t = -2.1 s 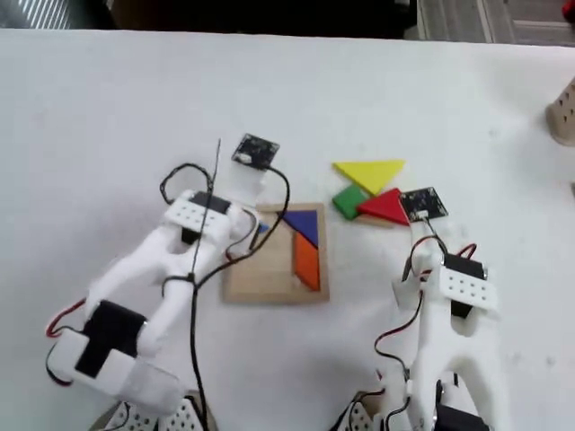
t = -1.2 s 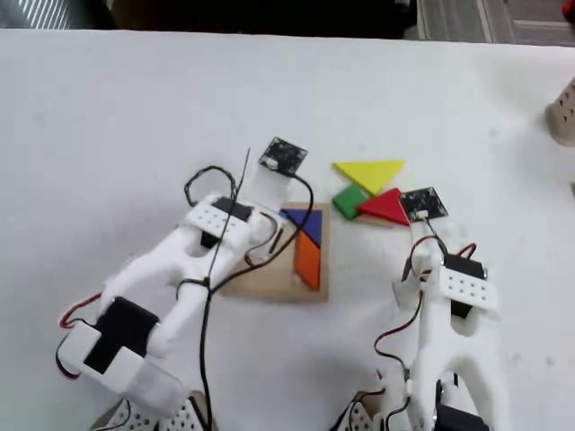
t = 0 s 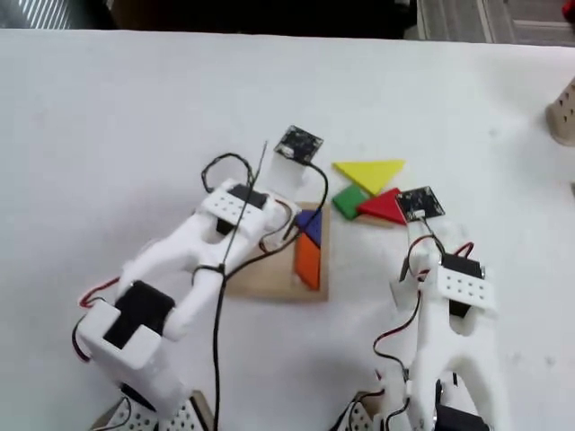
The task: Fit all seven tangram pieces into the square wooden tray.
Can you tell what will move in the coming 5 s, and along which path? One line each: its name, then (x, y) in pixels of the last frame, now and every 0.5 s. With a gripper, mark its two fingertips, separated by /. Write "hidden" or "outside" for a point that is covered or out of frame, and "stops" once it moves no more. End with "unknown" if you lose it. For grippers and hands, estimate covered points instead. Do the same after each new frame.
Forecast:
small tan triangle: (375, 217) (375, 217) (375, 217) (375, 217) (375, 217) (373, 213) (371, 207) (373, 208) (373, 230) (365, 241) (362, 246)
large red triangle: (386, 207) (386, 207) (386, 207) (386, 207) (386, 207) (386, 207) hidden hidden hidden (407, 194) (407, 194)
left gripper: (267, 217)/(275, 222) (242, 208)/(251, 212) (217, 199)/(227, 201) (191, 190)/(203, 191) (183, 188)/(195, 189) stops
right gripper: (414, 277)/(426, 278) (415, 276)/(426, 277) (415, 274)/(427, 275) (416, 273)/(428, 273) (400, 239)/(414, 237) (386, 212)/(403, 209) (379, 202)/(400, 198) (382, 195)/(402, 193) (381, 215)/(400, 211) (372, 227)/(390, 221) (361, 238)/(380, 228)

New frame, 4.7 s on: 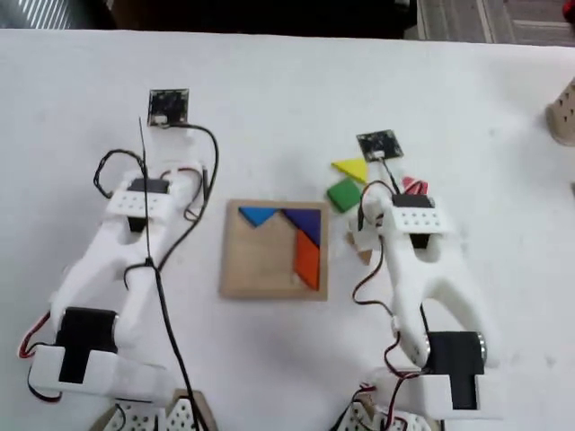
small tan triangle: (362, 246) (362, 246) (362, 246) (362, 246) (363, 248) (357, 254) (346, 257) hidden (270, 258) stops
left gripper: (179, 187)/(190, 188) (179, 187)/(190, 188) (179, 187)/(190, 188) (179, 187)/(190, 188) (179, 187)/(190, 188) (179, 187)/(190, 188) (179, 187)/(190, 188) (178, 187)/(190, 188) (176, 189)/(188, 190) (204, 212)/(214, 215) (251, 247)/(260, 253)
right gripper: (368, 232)/(386, 225) (356, 242)/(376, 230) (354, 244)/(375, 230) (356, 243)/(376, 230) (358, 244)/(376, 232) (351, 249)/(365, 238) (311, 255)/(324, 243) (266, 260)/(279, 247) (303, 253)/(320, 240) (359, 261)/(376, 253) (409, 284)/(424, 282)

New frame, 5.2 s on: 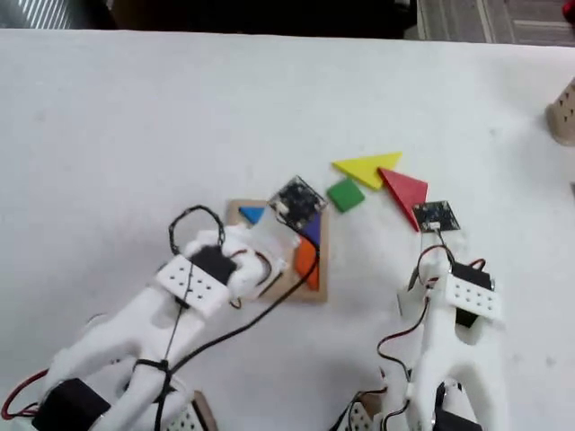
small tan triangle: hidden hidden hidden hidden hidden hidden (274, 256) (274, 256) (283, 261) (288, 262) hidden
left gripper: (263, 261)/(270, 268) (275, 264)/(281, 271) (282, 258)/(289, 265) (269, 233)/(277, 239) (259, 240)/(267, 245) (267, 253)/(275, 259) (259, 241)/(267, 247) (261, 235)/(269, 240) (271, 240)/(279, 245) (270, 236)/(278, 240) (275, 251)/(283, 256)

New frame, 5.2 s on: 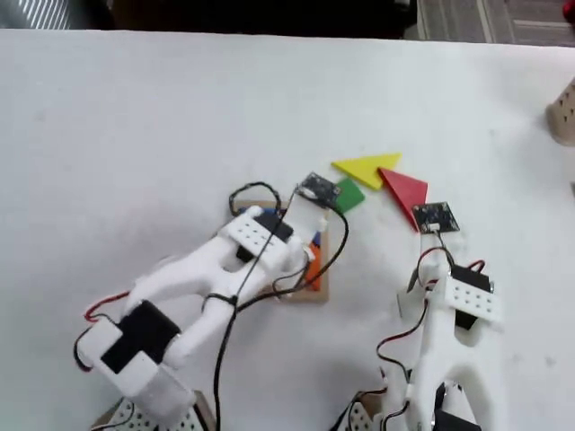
left gripper: (281, 266)/(289, 271) (288, 255)/(296, 260) (280, 244)/(288, 249) (272, 234)/(280, 238) (266, 227)/(275, 230) (273, 233)/(282, 238) (269, 237)/(278, 241) (222, 225)/(233, 228) (174, 214)/(187, 214) (132, 205)/(150, 202) (117, 206)/(151, 196)

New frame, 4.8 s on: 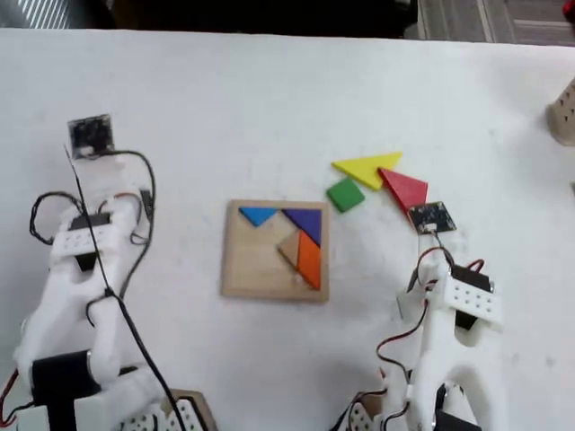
green square: (345, 195) (345, 195) (345, 195) hidden hidden hidden hidden (348, 205) (322, 220) hidden hidden
right gripper: (418, 291)/(433, 290) (419, 272)/(437, 272) (382, 240)/(409, 231) (365, 226)/(391, 214) (348, 212)/(373, 198) (335, 202)/(359, 185) (334, 205)/(360, 186) (335, 210)/(360, 192) (310, 227)/(334, 210) (280, 249)/(303, 230) (256, 266)/(279, 245)

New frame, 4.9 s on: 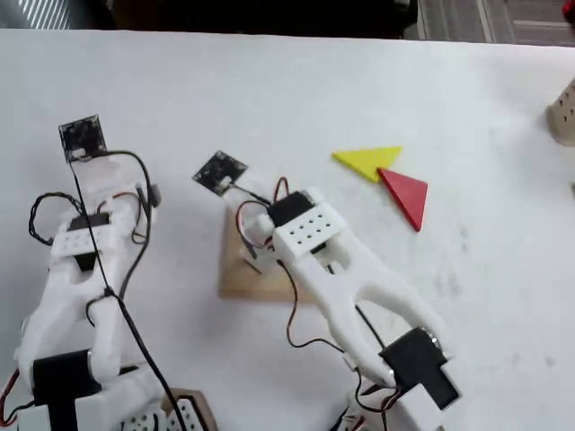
green square: hidden hidden hidden (261, 260) (261, 260) (261, 260) hidden (262, 256) hidden hidden (261, 242)
left gripper: (115, 206)/(155, 194) (115, 206)/(155, 194) (115, 206)/(155, 194) (119, 206)/(158, 196) (148, 218)/(177, 214) (210, 251)/(223, 255) (257, 281)/(265, 288) (261, 277)/(269, 283) (258, 266)/(266, 272) (251, 258)/(259, 264) (231, 262)/(240, 266)
right gripper: (258, 267)/(280, 246) (252, 264)/(275, 244) (250, 264)/(276, 245) (283, 268)/(310, 250) (352, 281)/(380, 269) (392, 300)/(421, 293) (399, 305)/(428, 298) stops

